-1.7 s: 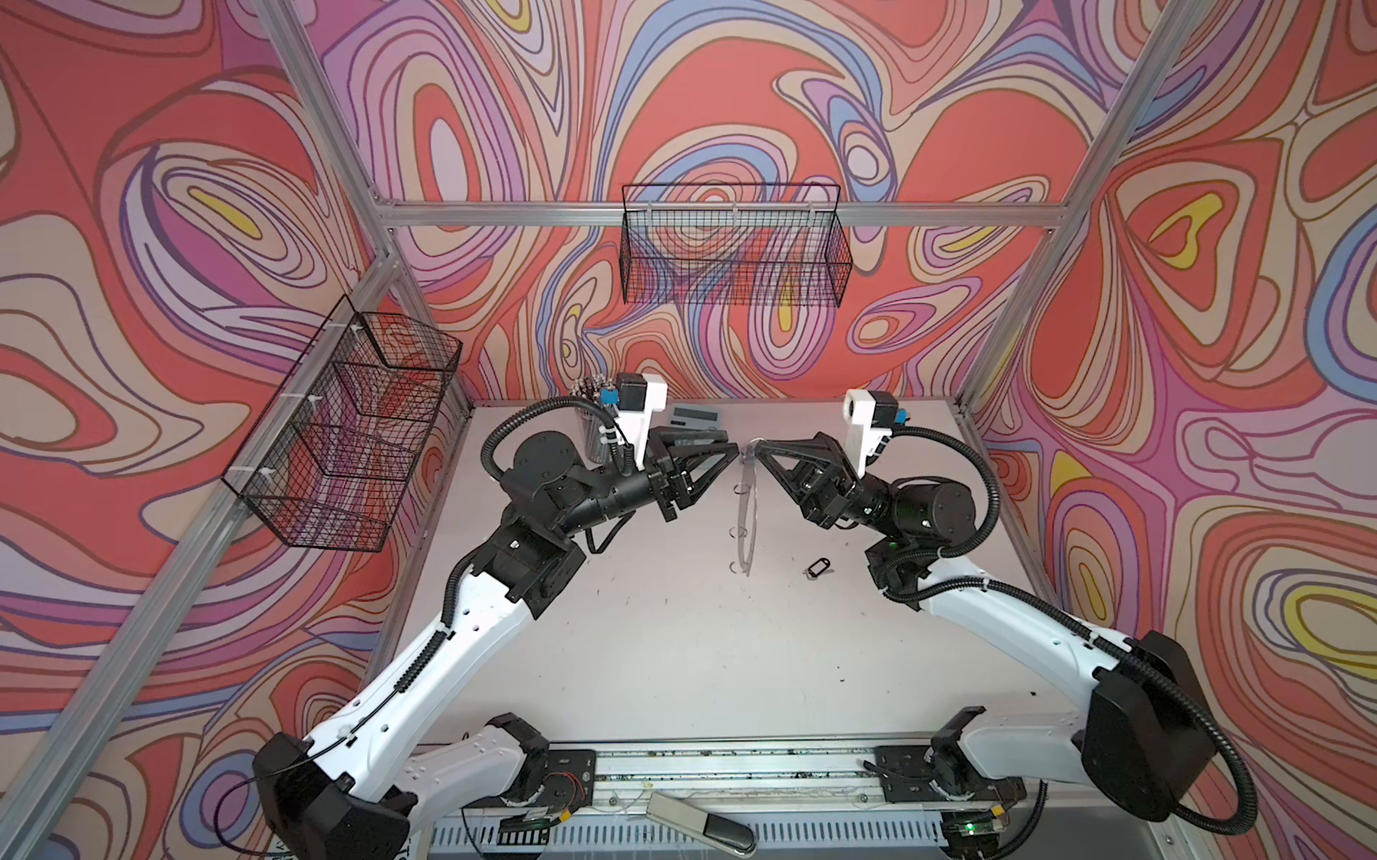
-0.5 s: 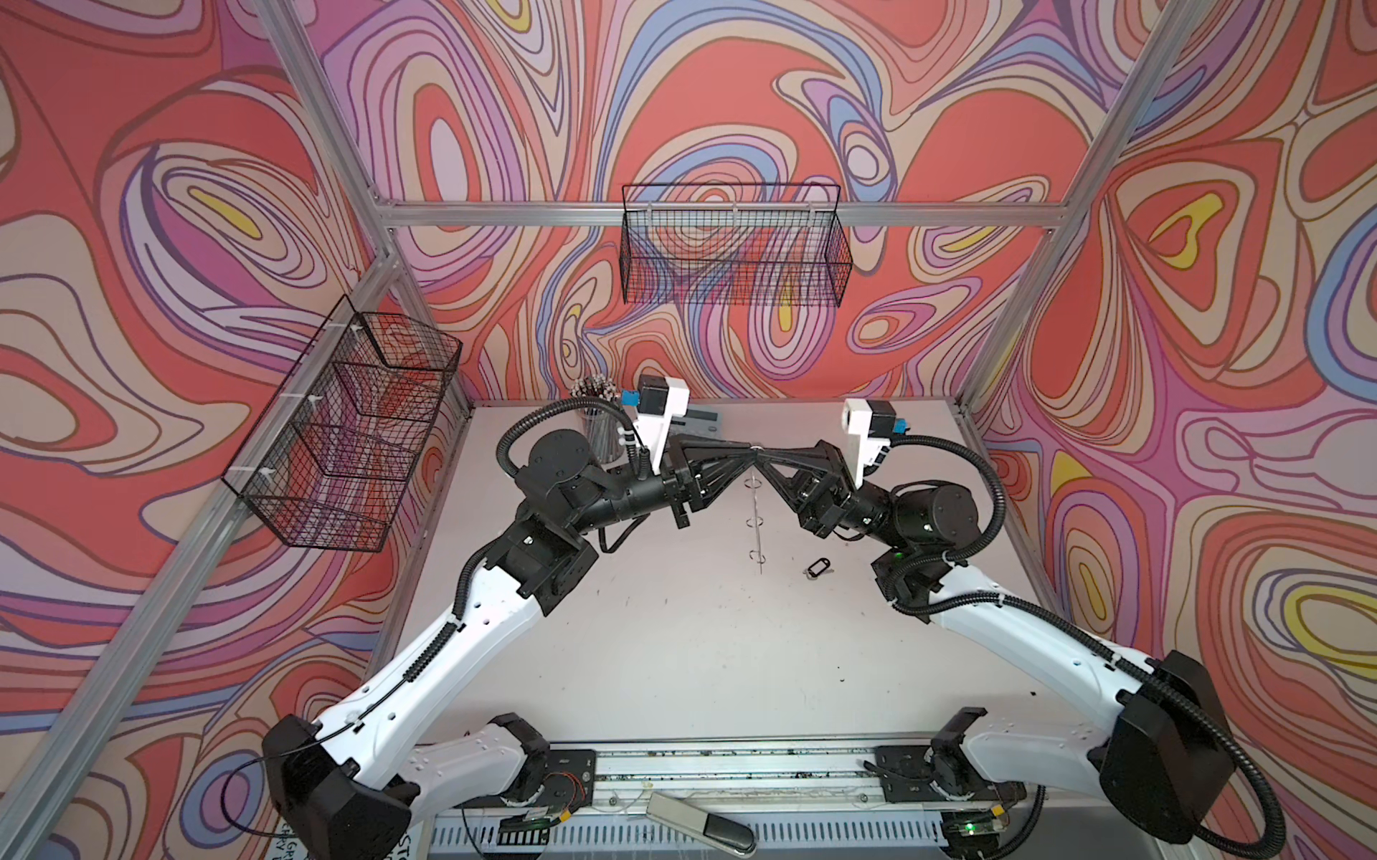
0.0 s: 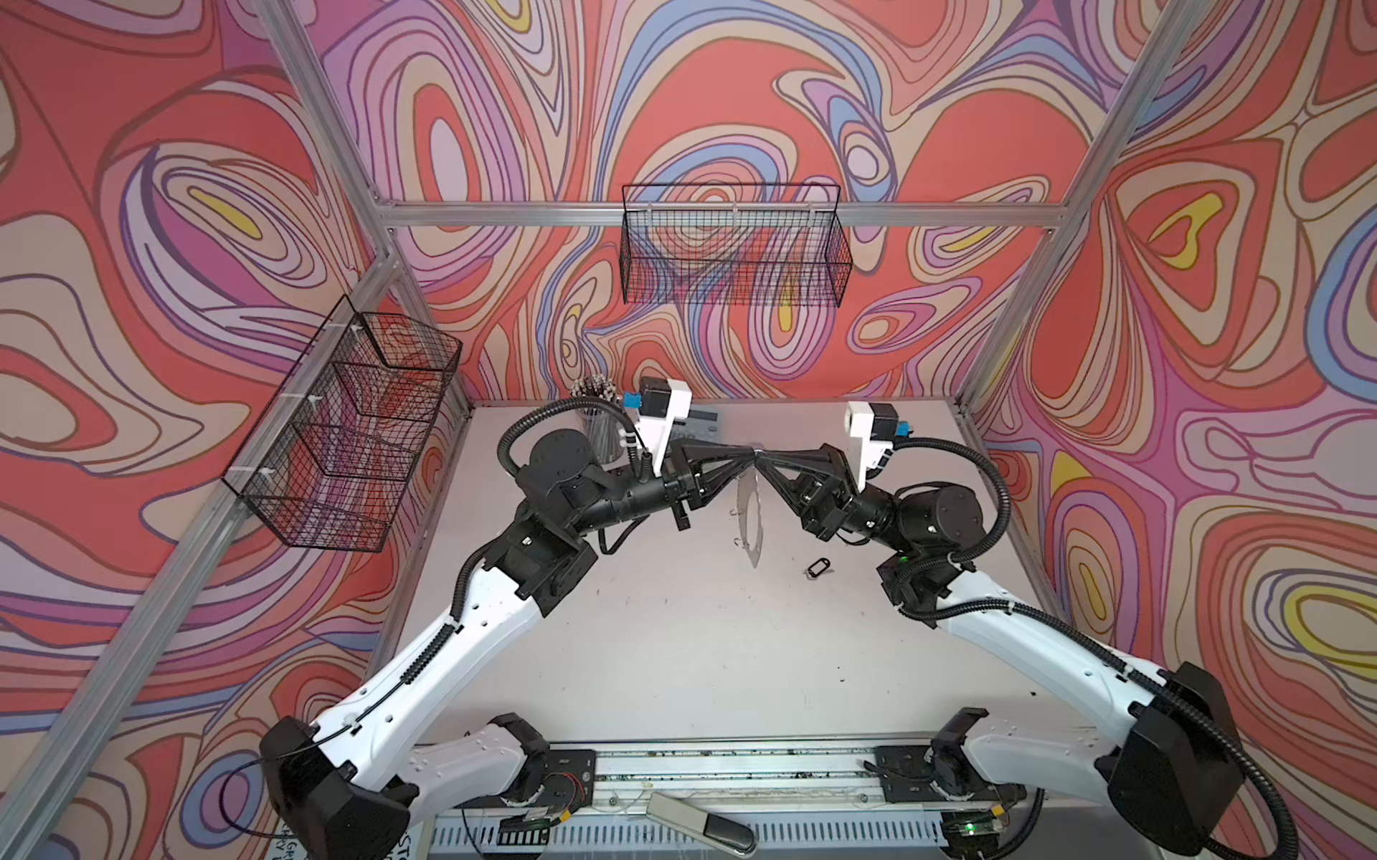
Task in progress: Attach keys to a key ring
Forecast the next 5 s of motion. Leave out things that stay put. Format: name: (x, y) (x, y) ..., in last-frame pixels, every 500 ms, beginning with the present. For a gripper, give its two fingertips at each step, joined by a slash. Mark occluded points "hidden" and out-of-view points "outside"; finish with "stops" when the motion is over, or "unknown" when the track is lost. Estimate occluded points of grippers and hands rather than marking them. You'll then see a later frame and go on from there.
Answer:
robot's right gripper: (758, 459)/(758, 457) (792, 470)/(795, 454) (776, 465)/(779, 452) (772, 459)/(773, 448) (773, 469)/(772, 458) (774, 481)/(771, 471) (760, 483)/(759, 478) stops

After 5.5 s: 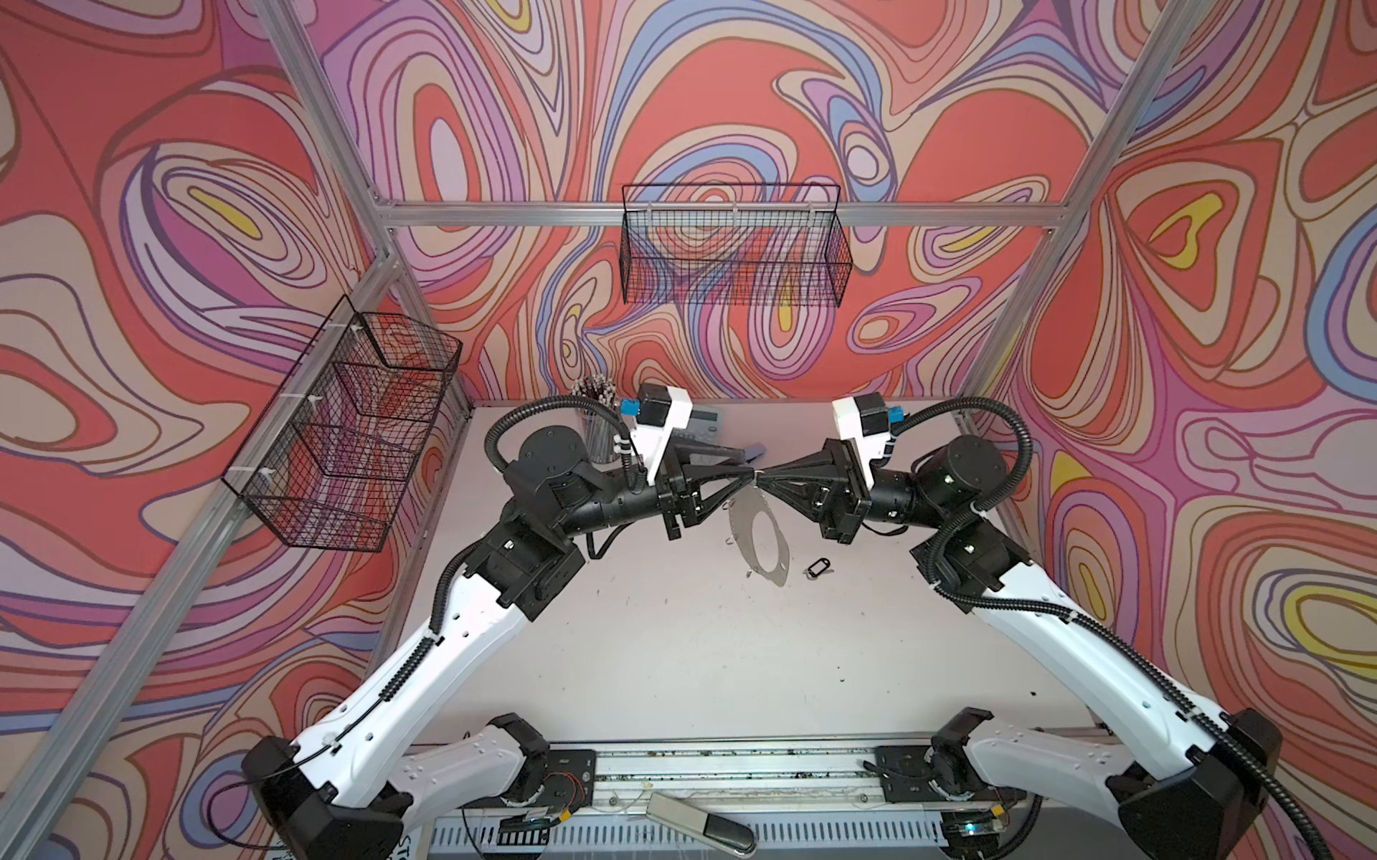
metal plate with key rings: (757, 533) (770, 520) (782, 506) (786, 496) (781, 492) (757, 508) (744, 521) (746, 522) (743, 508) stops
robot's left gripper: (744, 456)/(752, 473) (720, 447)/(732, 463) (725, 448)/(738, 463) (736, 449)/(750, 461) (750, 445)/(763, 457) (727, 449)/(739, 465) (702, 453)/(712, 471) (716, 458)/(723, 474) (731, 438)/(734, 448) stops
robot's right gripper: (758, 478)/(758, 477) (768, 465)/(768, 464) (783, 447)/(784, 447) (802, 437)/(803, 437) (801, 439)/(802, 438) (771, 457)/(771, 456) (752, 465)/(752, 464) (750, 465)/(750, 464) (748, 444)/(748, 443) stops

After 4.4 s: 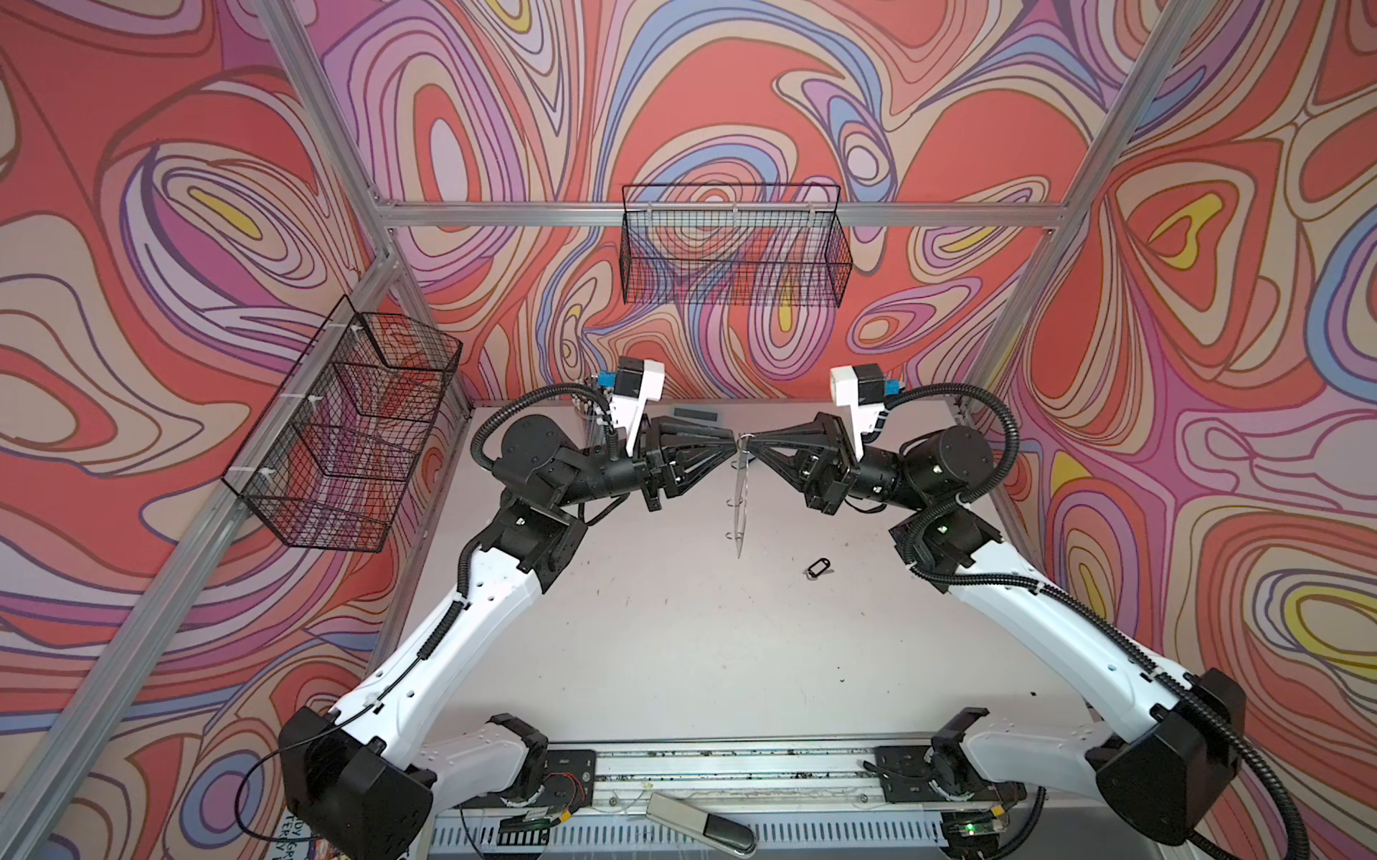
robot's left gripper: (732, 437)/(734, 446) (734, 437)/(735, 445) (721, 435)/(725, 443) (721, 436)/(724, 443) (719, 439)/(722, 444) (725, 449)/(725, 449) (729, 446)/(729, 446) (726, 441)/(728, 452) (695, 422)/(704, 427) (719, 429)/(729, 435) (733, 426)/(741, 434)

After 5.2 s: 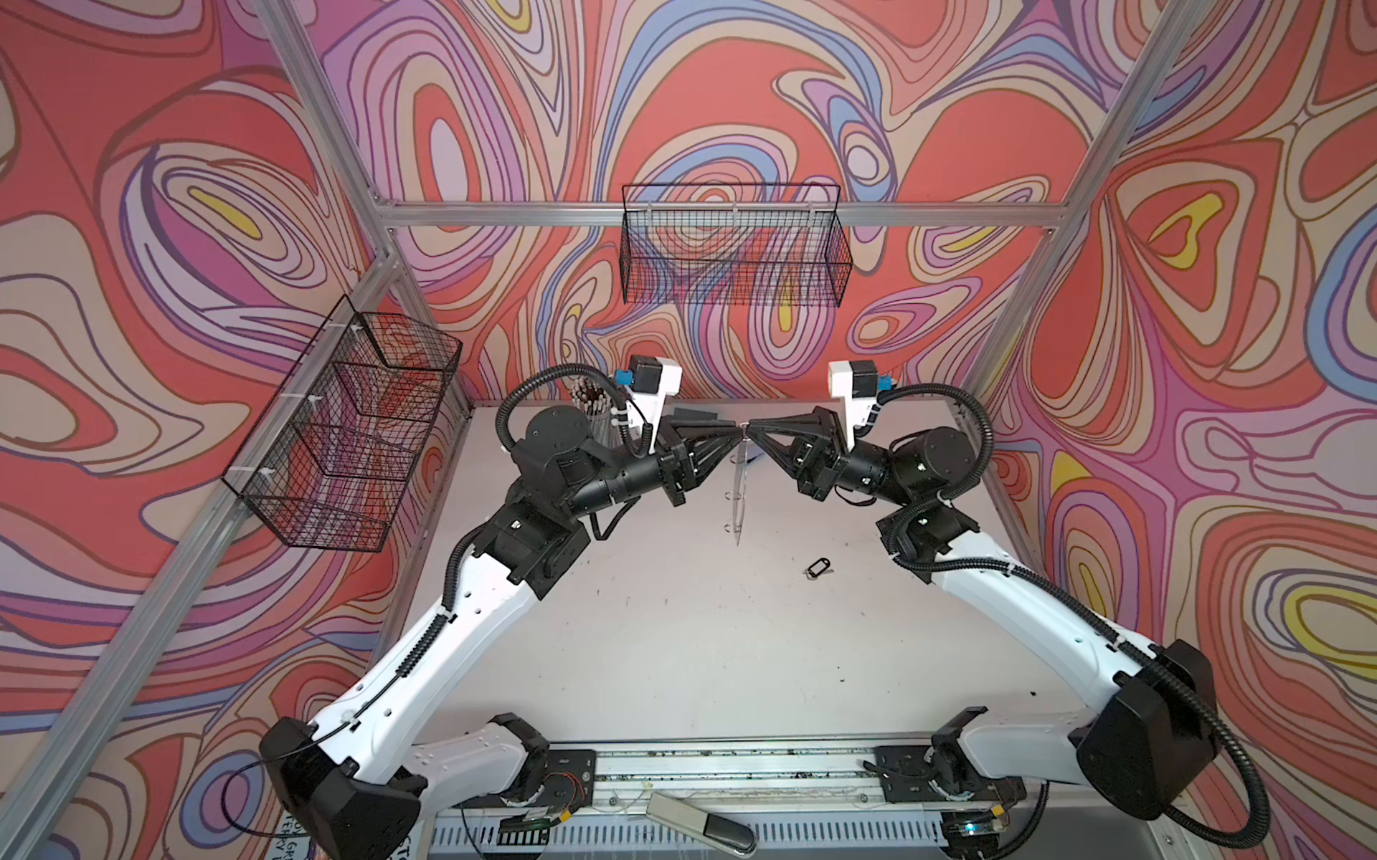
robot's right gripper: (748, 427)/(748, 427) (745, 431)/(745, 431) (747, 433)/(747, 427) (774, 423)/(776, 414) (765, 429)/(766, 422) (768, 429)/(765, 422) (755, 433)/(751, 430) (753, 433)/(750, 429) (749, 436)/(746, 433) stops

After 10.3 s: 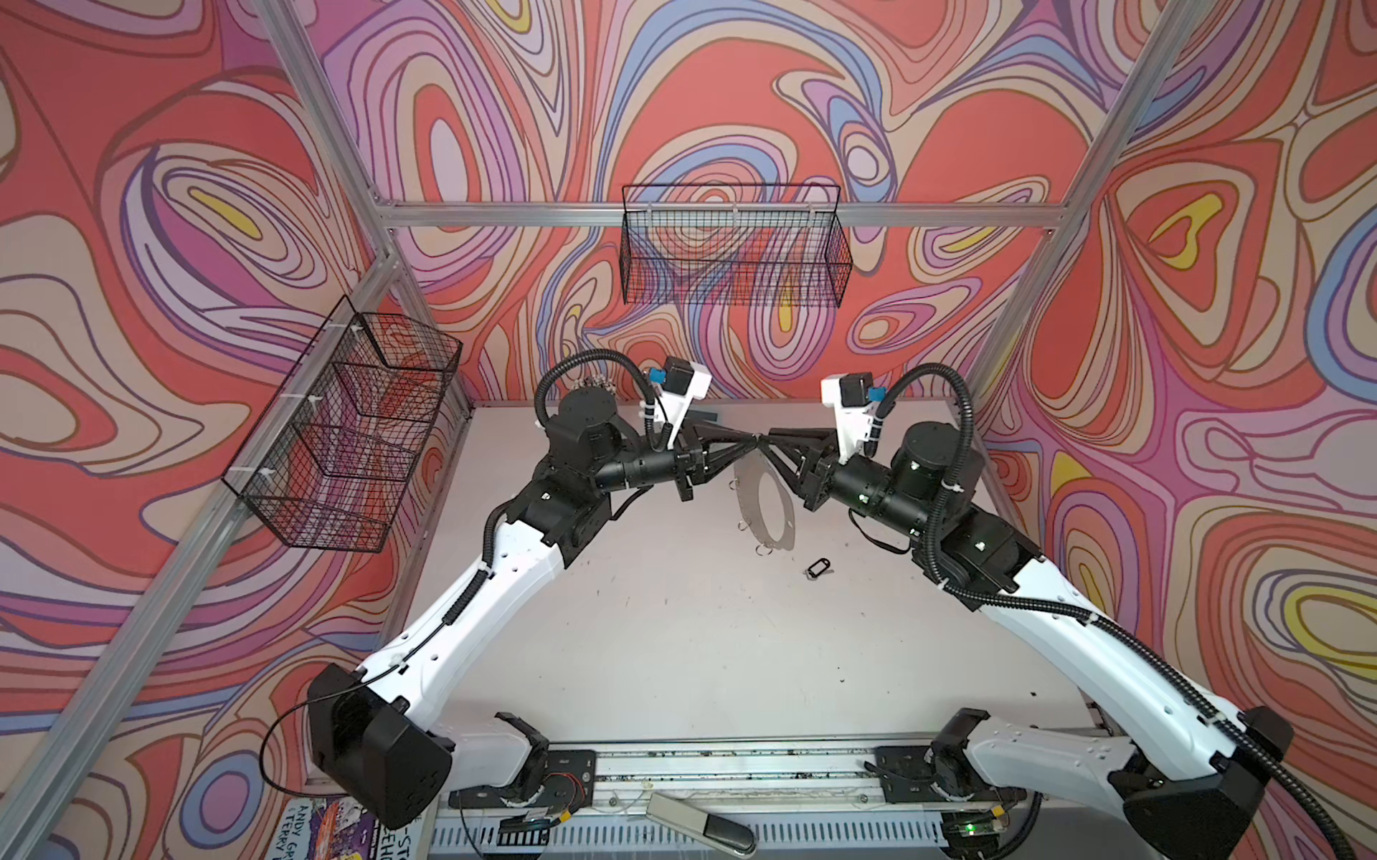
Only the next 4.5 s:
robot's right gripper: (762, 436)/(771, 431) (801, 409)/(808, 406) (790, 406)/(791, 401) (773, 422)/(770, 419) (761, 439)/(757, 436) stops

